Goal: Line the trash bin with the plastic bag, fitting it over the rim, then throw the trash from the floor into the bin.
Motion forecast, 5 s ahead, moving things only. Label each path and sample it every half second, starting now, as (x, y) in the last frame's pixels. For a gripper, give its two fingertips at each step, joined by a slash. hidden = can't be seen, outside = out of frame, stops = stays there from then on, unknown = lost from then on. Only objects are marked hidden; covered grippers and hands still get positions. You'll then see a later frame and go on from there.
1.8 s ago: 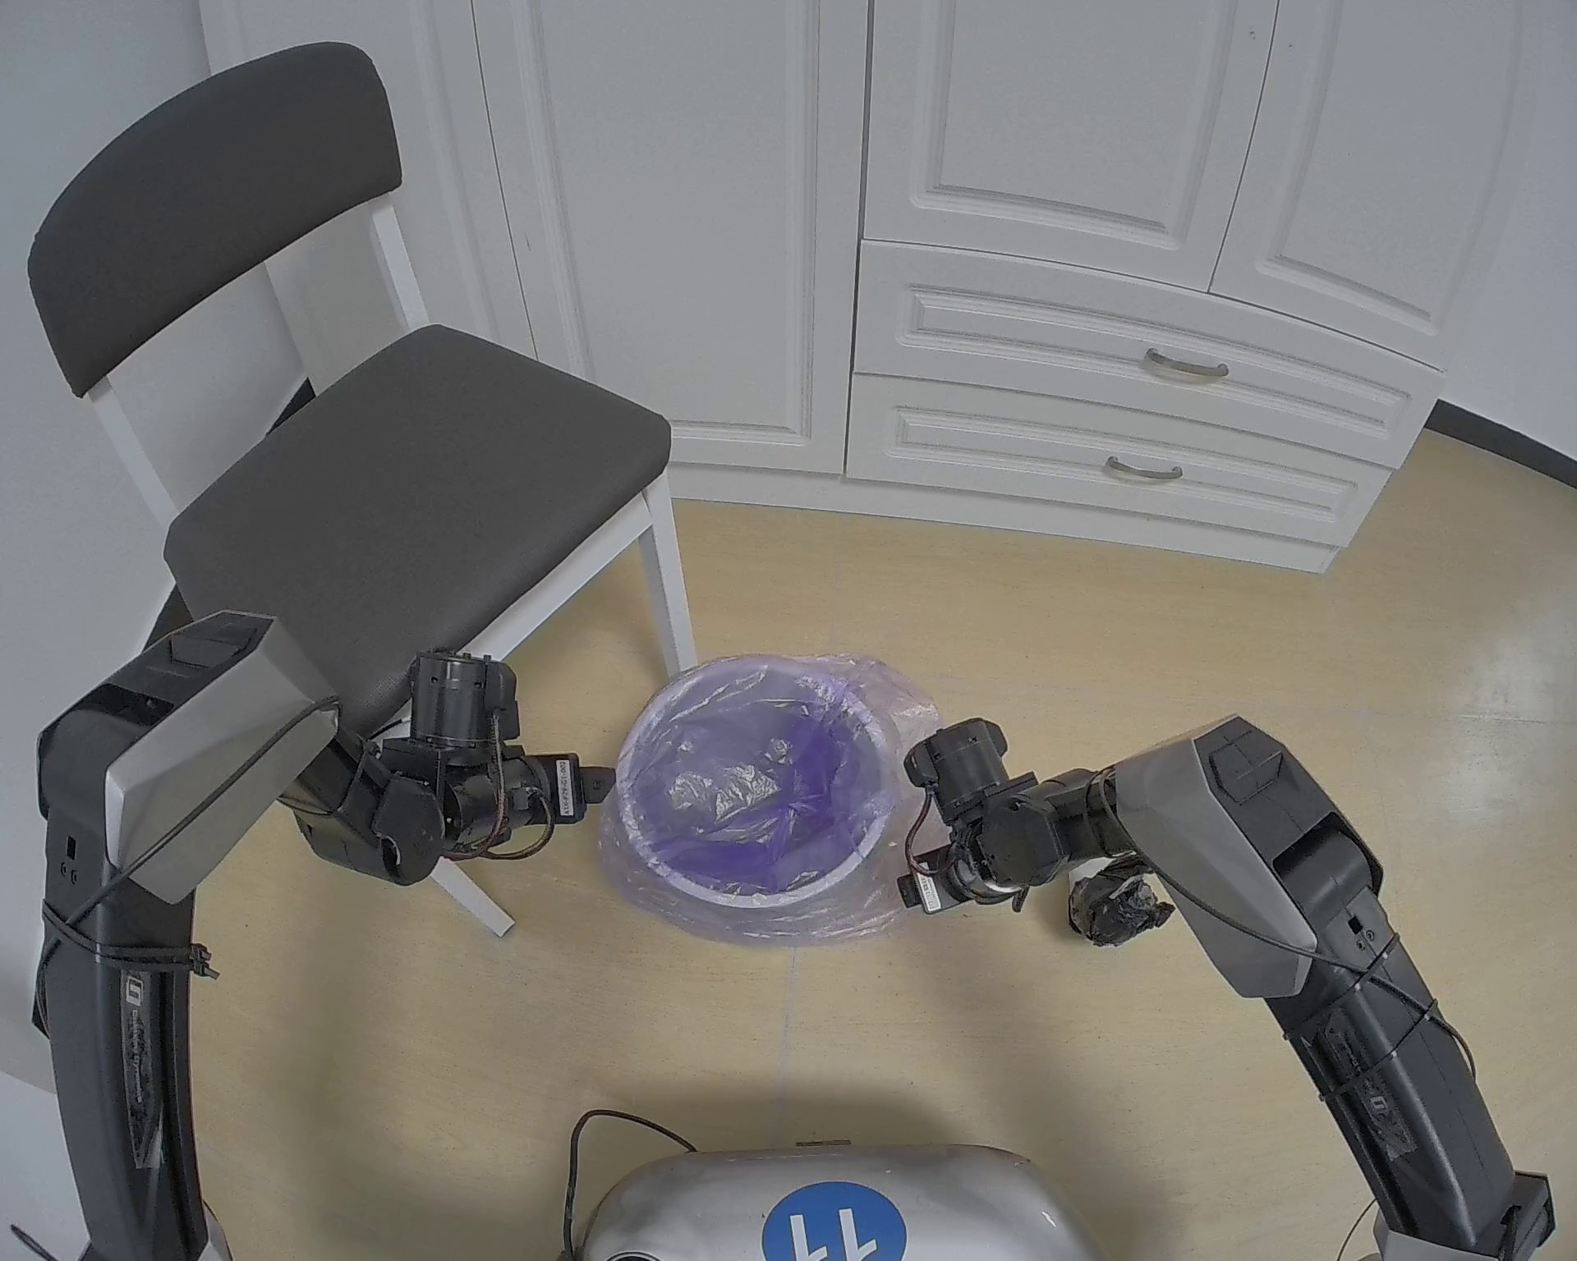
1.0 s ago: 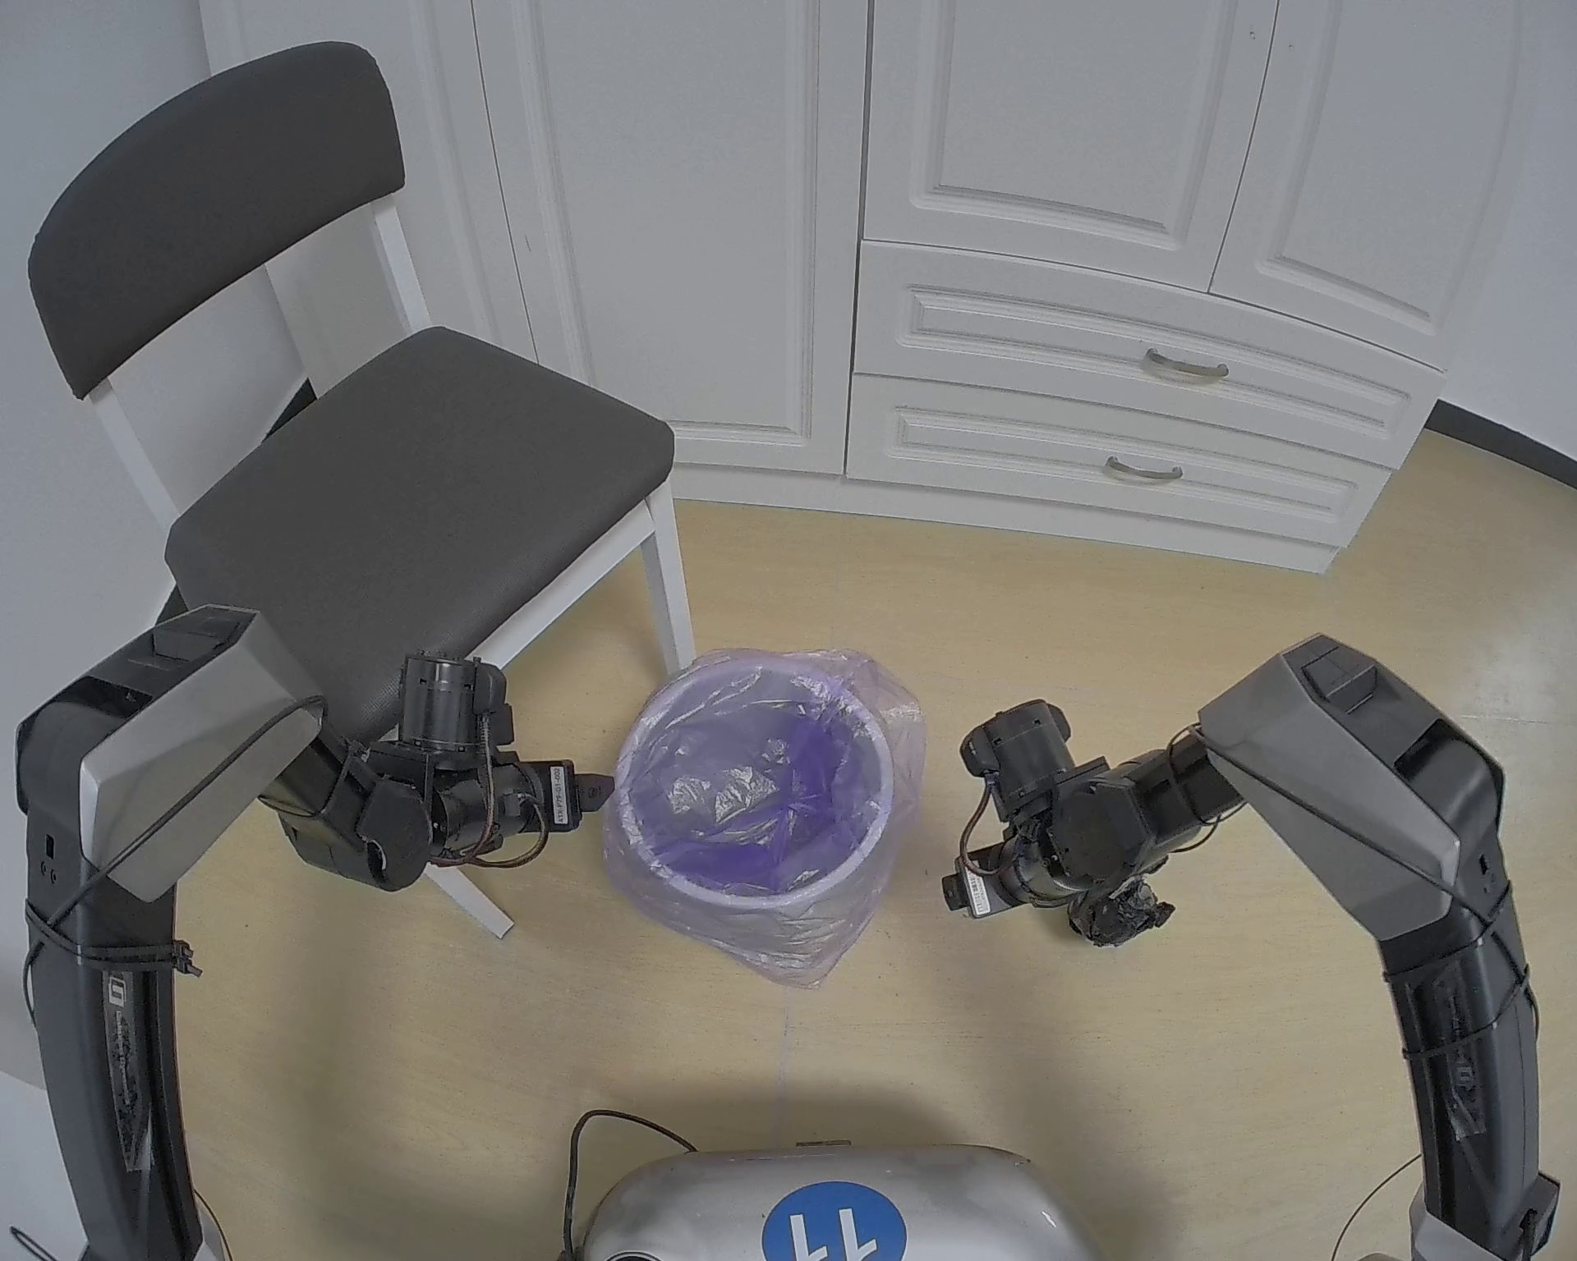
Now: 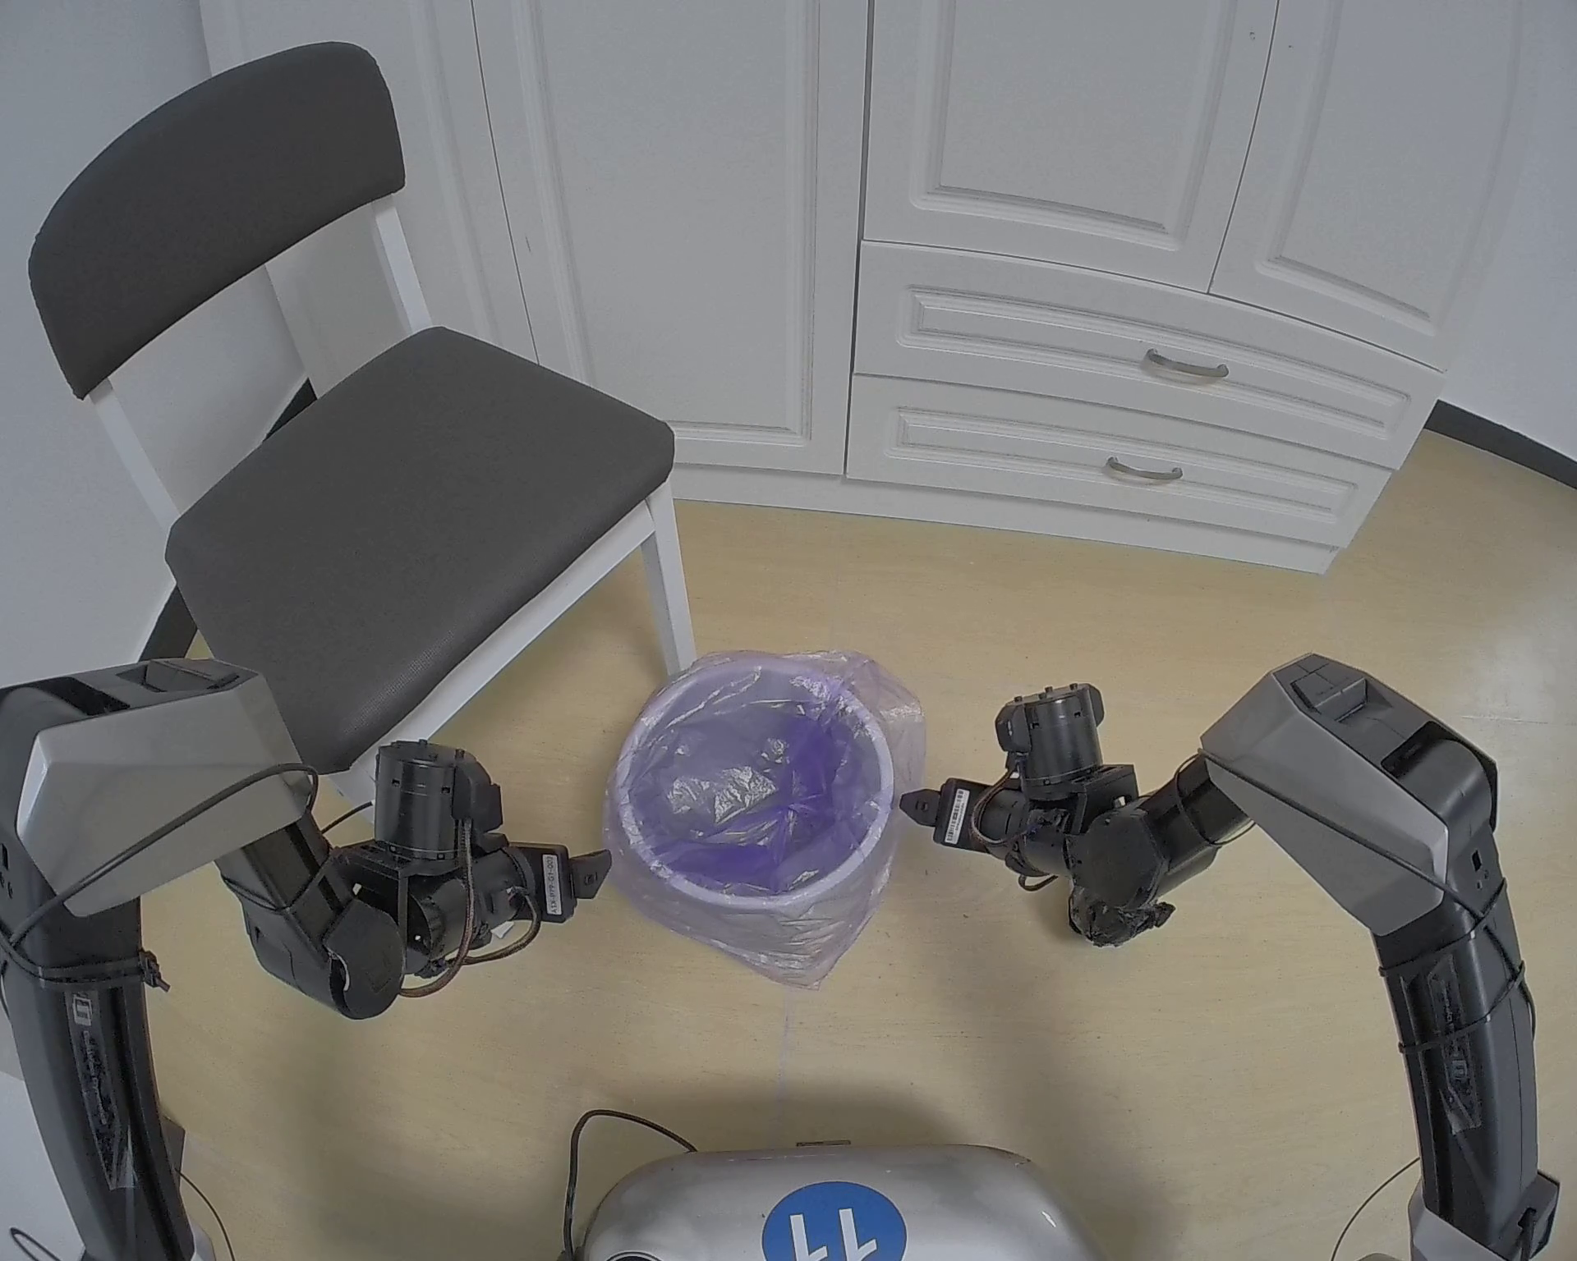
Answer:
robot's left gripper: (495, 850)/(602, 856) (492, 847)/(600, 855) (492, 844)/(600, 852) (495, 843)/(603, 851) (498, 844)/(607, 852) (500, 846)/(609, 855) (494, 837)/(601, 844) (493, 863)/(594, 869) (517, 850)/(612, 857) (531, 822)/(623, 841) (537, 838)/(628, 859)
robot's right gripper: (910, 803)/(1004, 821) (907, 853)/(1000, 864) (909, 794)/(996, 824) (895, 801)/(980, 831) (891, 855)/(980, 869) (897, 868)/(986, 883) (928, 822)/(1025, 834) (953, 725)/(1058, 725) (1012, 626)/(1122, 636) (1038, 600)/(1147, 611) (1047, 610)/(1156, 616)

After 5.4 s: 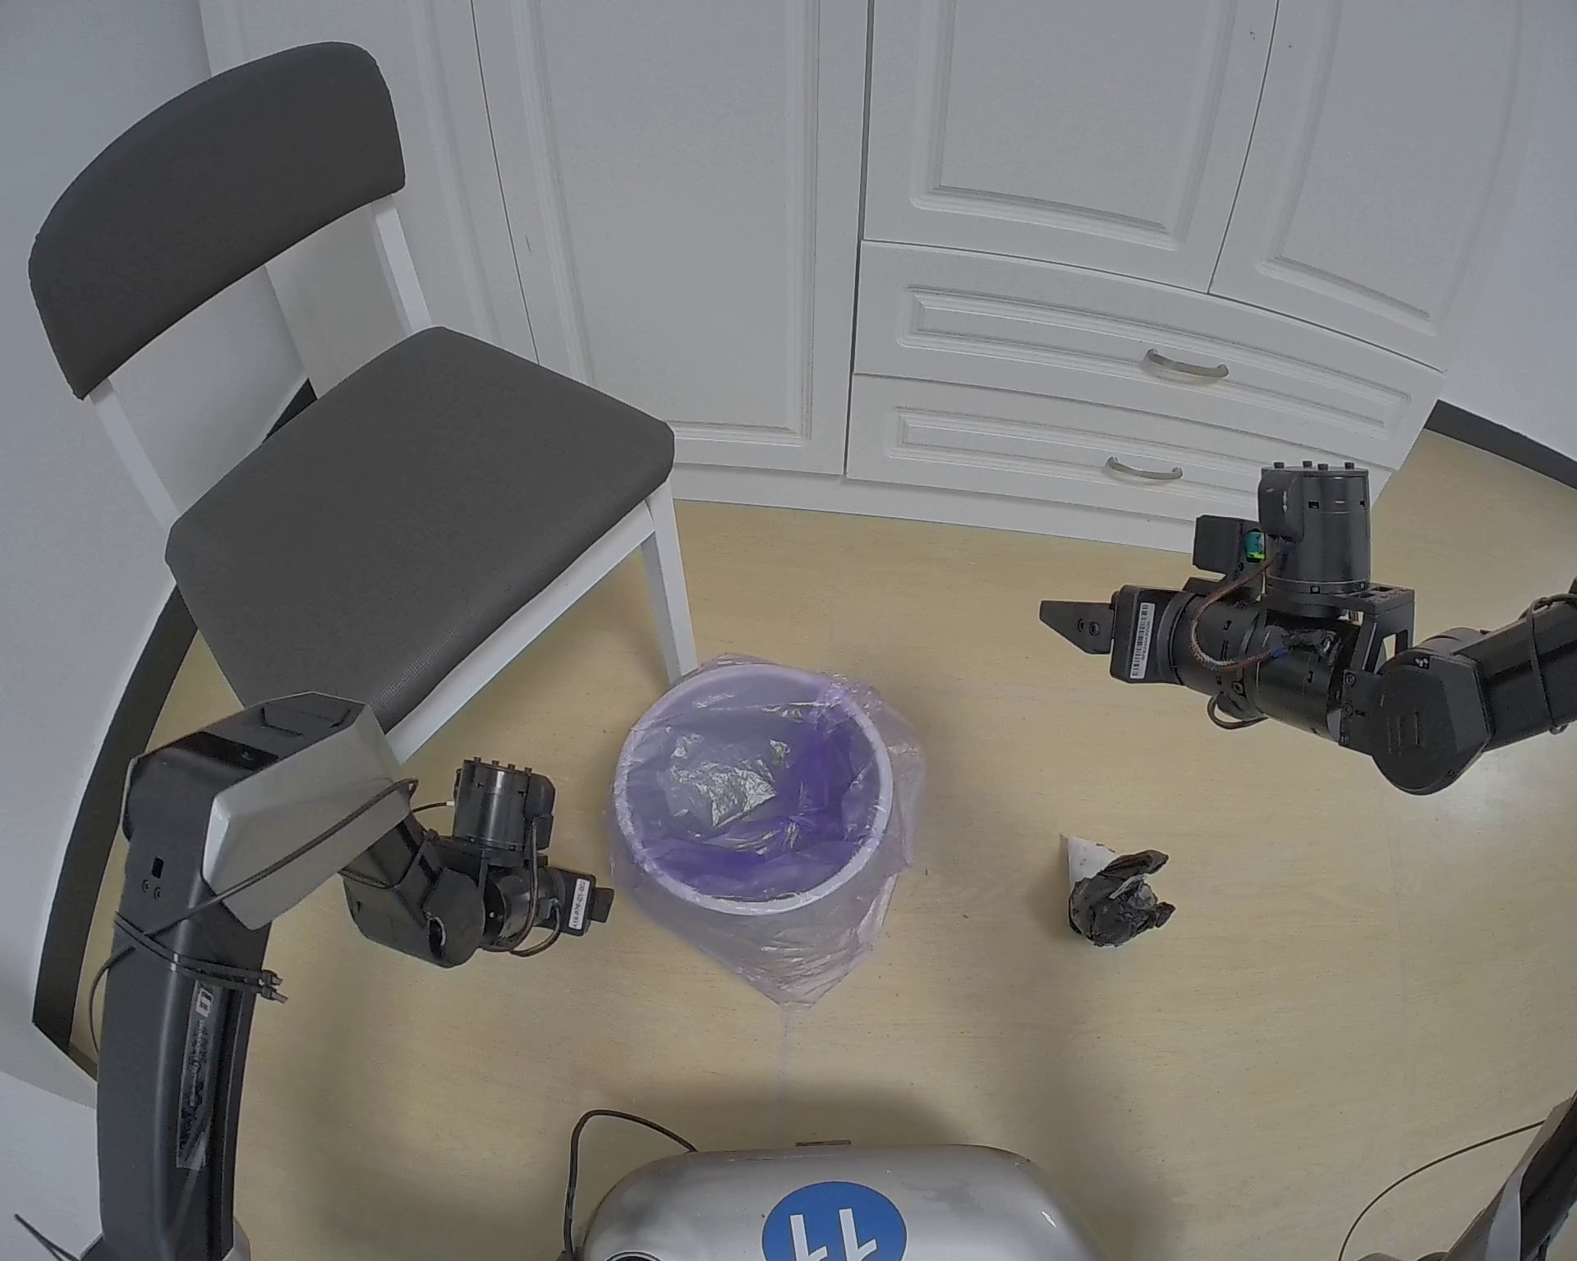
round white trash bin: (756, 796) (756, 796) (756, 796) (756, 796) (756, 796) (781, 811) (806, 827) stops
translucent purple plastic bag: (766, 815) (766, 815) (767, 815) (768, 815) (769, 815) (792, 832) (816, 849) stops
robot's left gripper: (508, 867)/(604, 892) (488, 836)/(594, 859) (526, 763)/(639, 761) (544, 722)/(653, 707) (532, 715)/(635, 698) (544, 737)/(647, 721) (554, 751)/(659, 733) (540, 763)/(648, 748) (560, 822)/(673, 828) (536, 822)/(651, 856) (528, 813)/(645, 847)
robot's right gripper: (1049, 612)/(1158, 617) (1057, 601)/(1166, 607) (1059, 573)/(1168, 583) (1060, 571)/(1168, 581) (1062, 573)/(1170, 582) (1063, 578)/(1170, 587) (1058, 587)/(1166, 595) (1034, 625)/(1139, 630) (975, 708)/(1077, 707) (923, 733)/(1017, 750) (926, 732)/(1017, 753)

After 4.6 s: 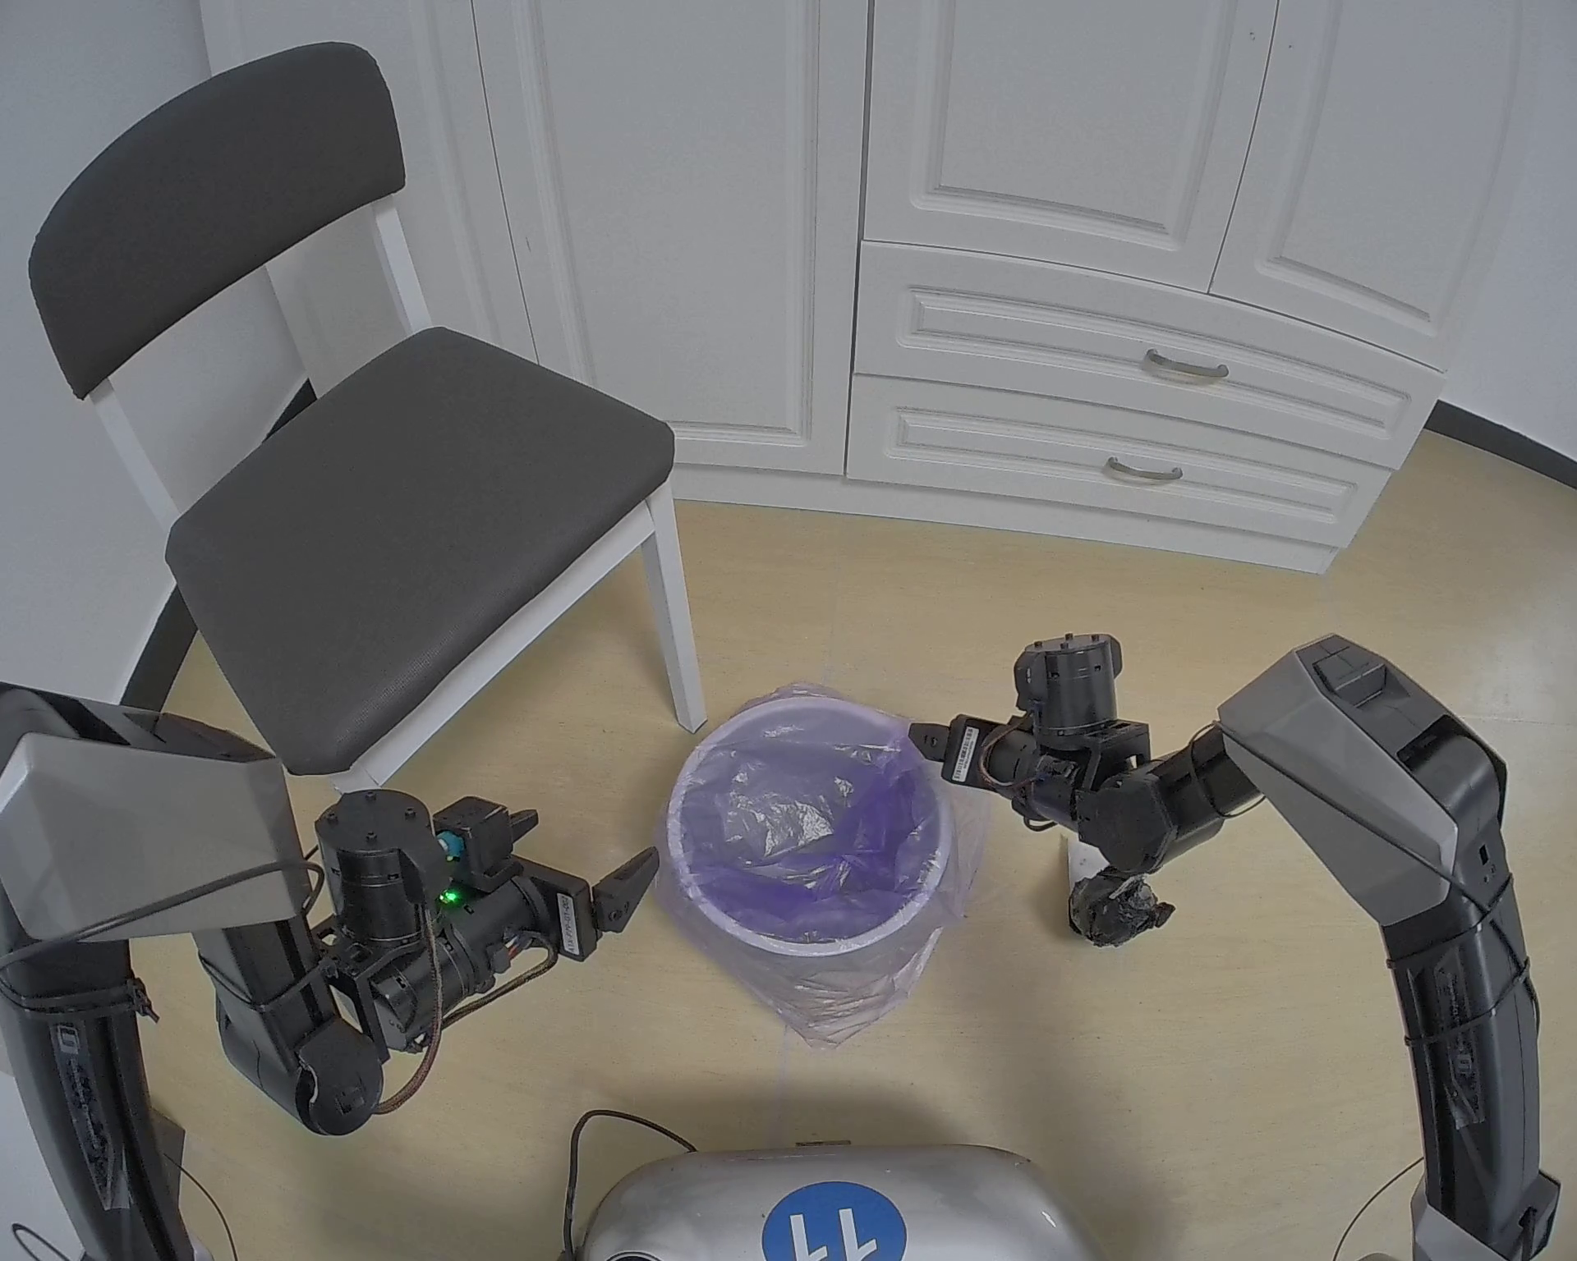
robot's left gripper: (532, 818)/(648, 852) (529, 812)/(645, 847) (529, 814)/(645, 849) (529, 817)/(645, 852) (530, 821)/(647, 857) (528, 828)/(645, 865) (482, 839)/(603, 879) (356, 865)/(478, 898) (256, 798)/(378, 826) (242, 764)/(366, 792) (245, 767)/(370, 796)
robot's right gripper: (918, 734)/(1011, 753) (929, 733)/(1019, 754) (933, 703)/(1025, 729) (936, 714)/(1024, 740) (933, 755)/(1021, 777) (950, 729)/(1042, 750) (1044, 704)/(1147, 705) (1197, 781)/(1308, 757) (1369, 772)/(1478, 733) (1292, 797)/(1397, 781) (1143, 819)/(1235, 851)

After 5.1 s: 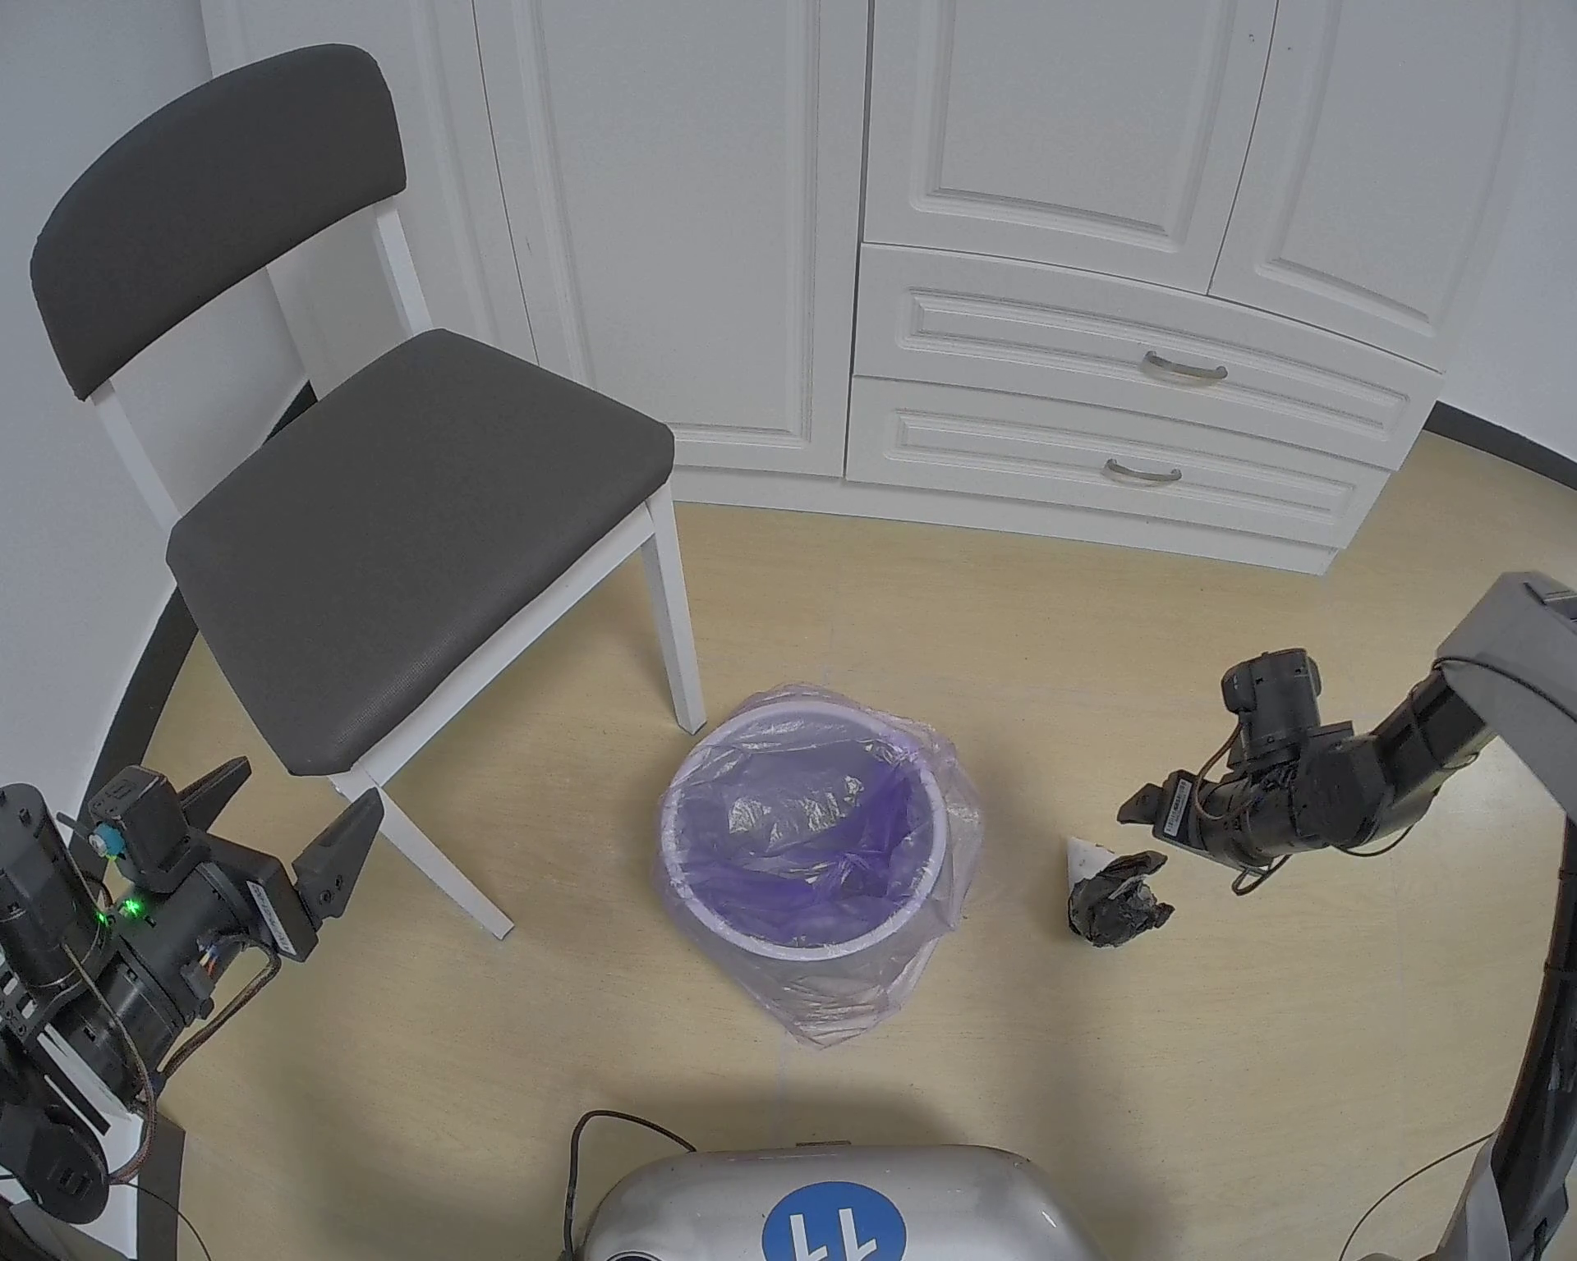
crumpled black and white wrapper: (1116, 894) (1116, 894) (1116, 894) (1116, 894) (1116, 894) (1116, 894) (1116, 894) (1114, 899) (1103, 787) (1035, 745) (903, 786)
robot's left gripper: (245, 767)/(371, 796) (245, 767)/(371, 795) (244, 765)/(370, 793) (245, 767)/(370, 795) (245, 768)/(370, 796) (245, 767)/(371, 796) (242, 767)/(368, 797) (238, 763)/(364, 791) (223, 748)/(349, 777) (220, 734)/(349, 771) (210, 701)/(342, 747)
robot's right gripper: (1128, 819)/(1216, 853) (1103, 861)/(1183, 895) (1097, 856)/(1176, 890) (1115, 826)/(1190, 867) (1122, 867)/(1201, 898) (1070, 873)/(1153, 906) (1070, 891)/(1153, 924) (1114, 900)/(1119, 902) (1146, 774)/(1151, 776) (1033, 688)/(1040, 691) (889, 749)/(897, 750)

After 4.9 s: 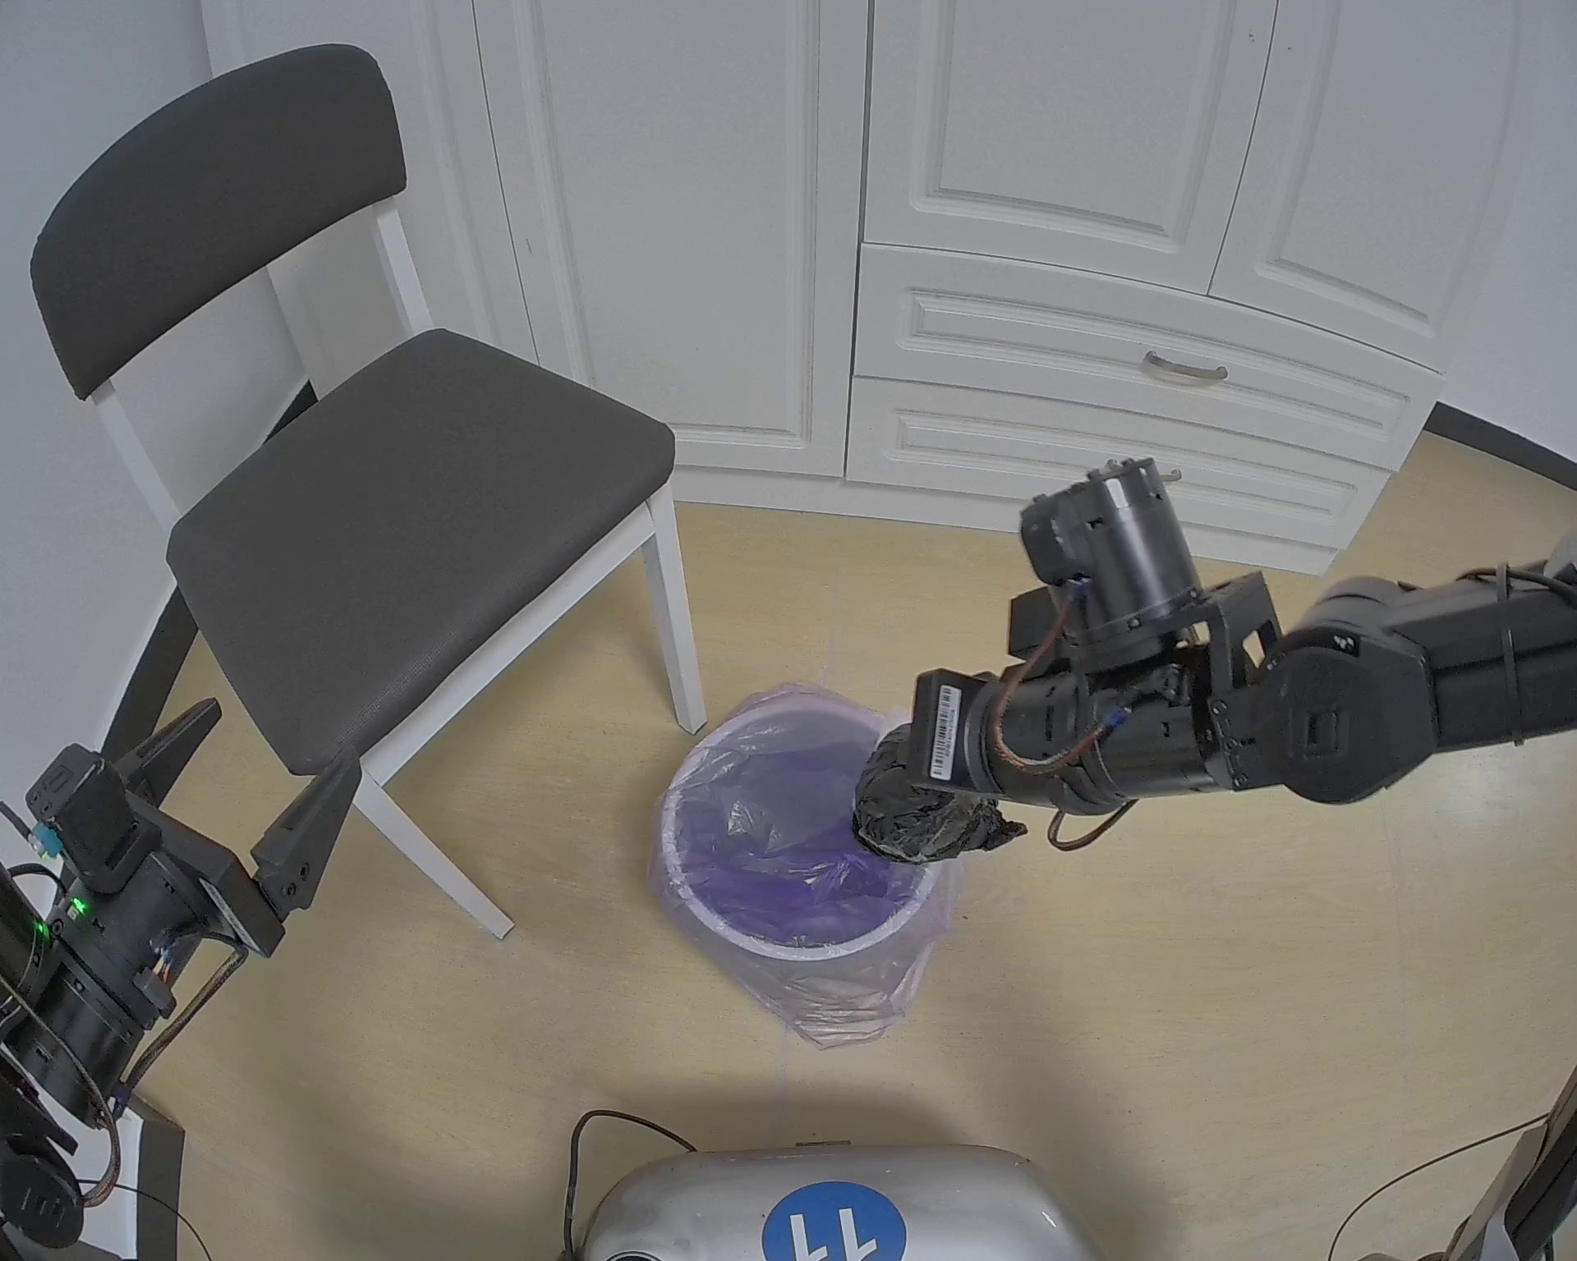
crumpled black and white wrapper: (926, 791) (830, 791) (818, 862) (816, 876) (790, 895) (797, 862) (802, 852) (804, 852) (805, 856) (805, 866) (804, 876)
robot's left gripper: (213, 709)/(346, 754) (201, 671)/(336, 717) (197, 655)/(331, 699) (198, 655)/(332, 700) (198, 657)/(332, 701) (200, 658)/(335, 702) (202, 660)/(337, 705) stops
robot's right gripper: (911, 757)/(918, 758) (814, 800)/(822, 800) (786, 854)/(794, 854) (799, 874)/(806, 875) (842, 917)/(849, 916) (803, 866)/(810, 866) (825, 874)/(832, 874) (824, 876)/(831, 877) (814, 831)/(820, 832) (825, 857)/(831, 857) (772, 853)/(882, 866)

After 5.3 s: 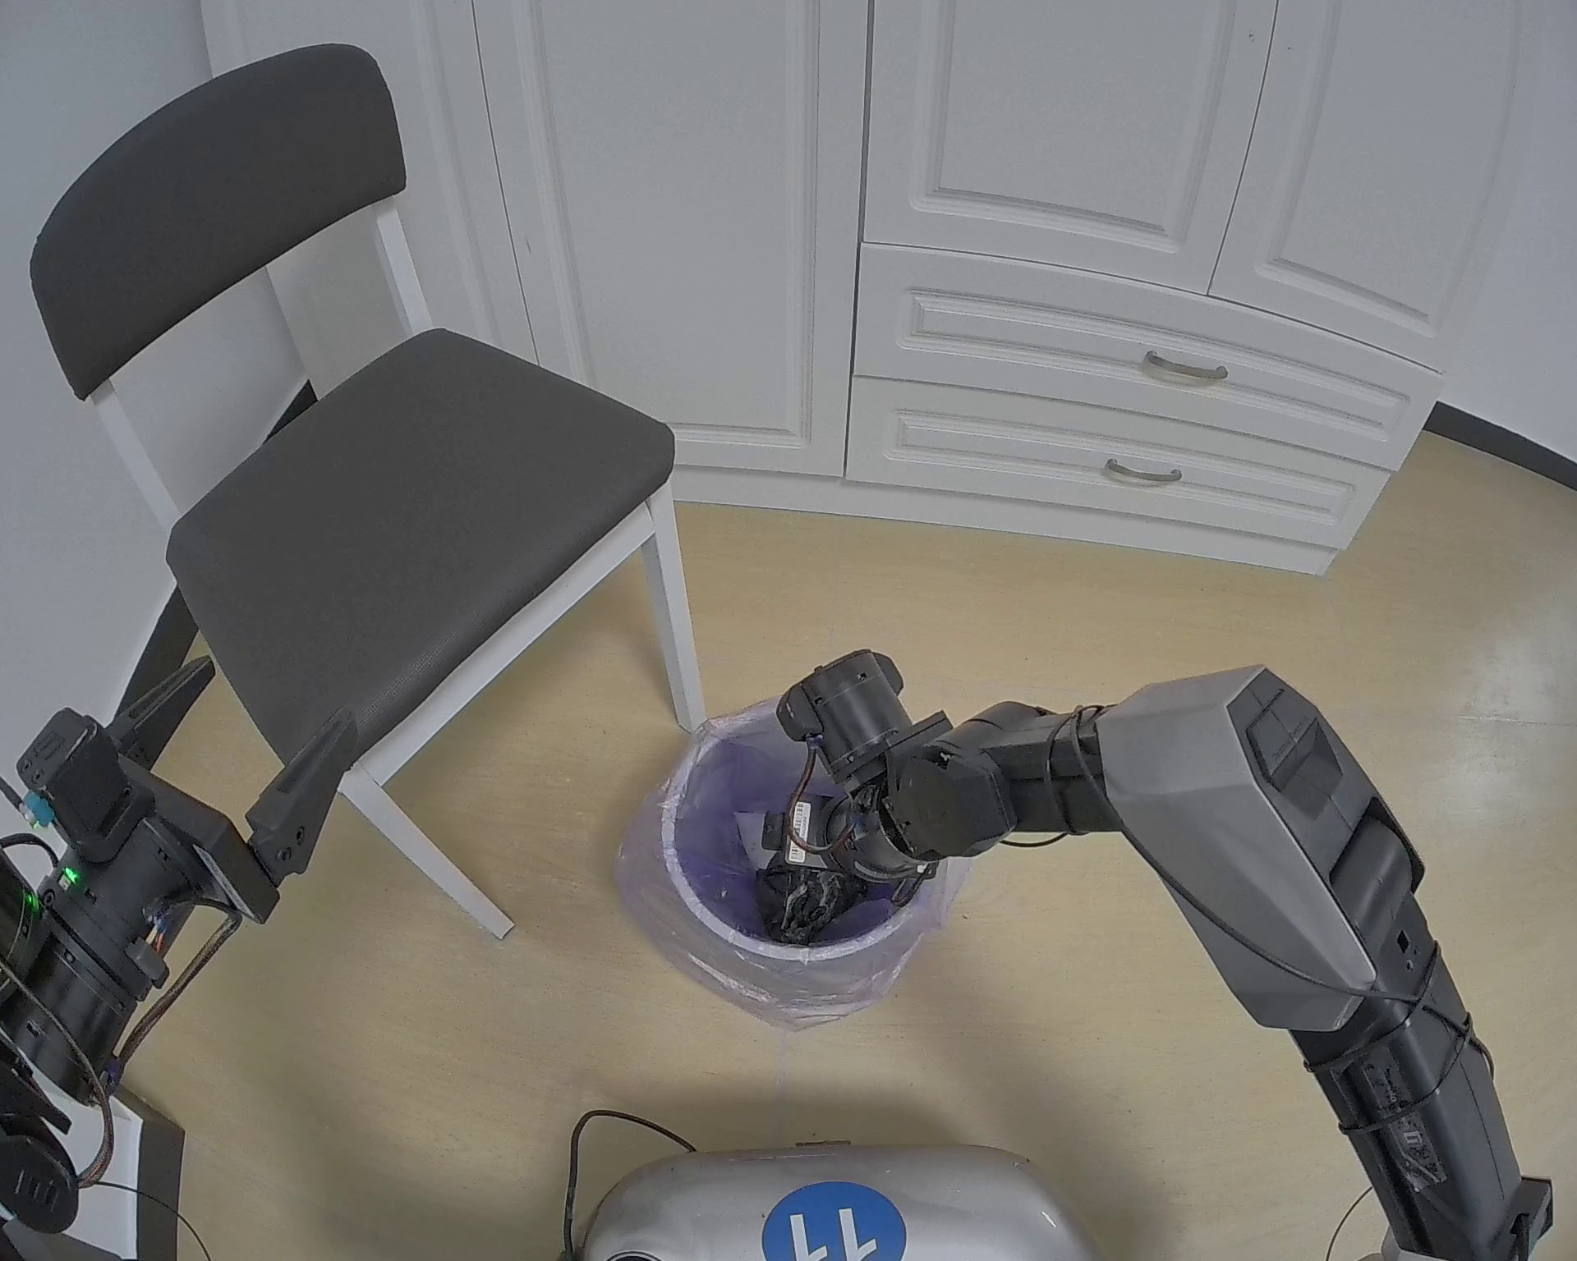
robot's left gripper: (207, 668)/(342, 714) (221, 686)/(357, 738) (263, 739)/(400, 799) (370, 881)/(497, 934) (481, 872)/(593, 904) (532, 837)/(631, 857) (564, 823)/(657, 839) (564, 842)/(656, 862) (508, 887)/(610, 913) (441, 868)/(564, 909) (304, 785)/(433, 826)
robot's right gripper: (774, 843)/(890, 856) (808, 829)/(930, 834) (838, 801)/(963, 799) (920, 803)/(1048, 797) (1042, 747)/(1167, 758) (1140, 697)/(1259, 721) (1182, 669)/(1296, 697) (1185, 669)/(1300, 697) (1203, 679)/(1320, 697) (1278, 738)/(1394, 734) (1428, 745)/(1521, 751)

